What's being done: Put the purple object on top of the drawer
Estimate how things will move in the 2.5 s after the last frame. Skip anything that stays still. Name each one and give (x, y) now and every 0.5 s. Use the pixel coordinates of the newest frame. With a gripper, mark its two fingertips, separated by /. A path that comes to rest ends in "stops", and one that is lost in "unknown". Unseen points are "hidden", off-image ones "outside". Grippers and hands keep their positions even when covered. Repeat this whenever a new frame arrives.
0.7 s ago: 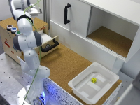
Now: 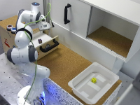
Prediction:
purple cube: (40, 41) (40, 41) (40, 41) (40, 41) hidden (41, 34)
gripper: (41, 30)/(33, 32) (40, 34)/(33, 36) (43, 36)/(36, 39) (45, 37)/(38, 39) (44, 38)/(40, 39) (44, 36)/(41, 36)

